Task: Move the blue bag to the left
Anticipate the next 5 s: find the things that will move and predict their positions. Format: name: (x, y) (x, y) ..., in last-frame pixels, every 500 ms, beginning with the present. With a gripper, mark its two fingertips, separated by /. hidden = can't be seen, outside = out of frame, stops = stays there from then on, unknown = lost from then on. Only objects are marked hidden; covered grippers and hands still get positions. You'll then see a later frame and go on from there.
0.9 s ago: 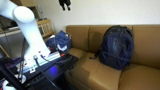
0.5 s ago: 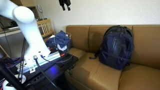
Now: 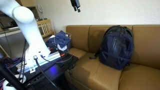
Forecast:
navy blue backpack: (116, 50) (116, 50) (116, 50) (116, 50) (116, 50) (116, 50) (116, 49) (116, 48) (112, 44) (105, 39) (91, 34)
gripper: (79, 12)/(76, 11) (96, 13)/(94, 11) (102, 21)/(100, 19) (112, 30)/(113, 27) (121, 28)/(122, 25) (122, 30)/(124, 28) (122, 31)/(122, 30) (121, 30)/(121, 29) (114, 23)/(114, 22) (104, 18)/(104, 18) (88, 14)/(88, 14)

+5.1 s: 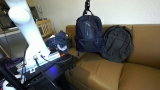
navy blue backpack: (89, 34) (83, 32) (92, 36) (81, 44) (76, 40) (76, 38) (76, 41) (77, 41) stops
gripper: (86, 14)/(86, 14) (83, 13)/(83, 13) (85, 14)/(85, 14) (76, 29)/(76, 28) (72, 26)/(72, 26) (73, 24)/(73, 24) (74, 28)/(74, 28) (78, 29)/(78, 28) (80, 28)/(80, 28) stops

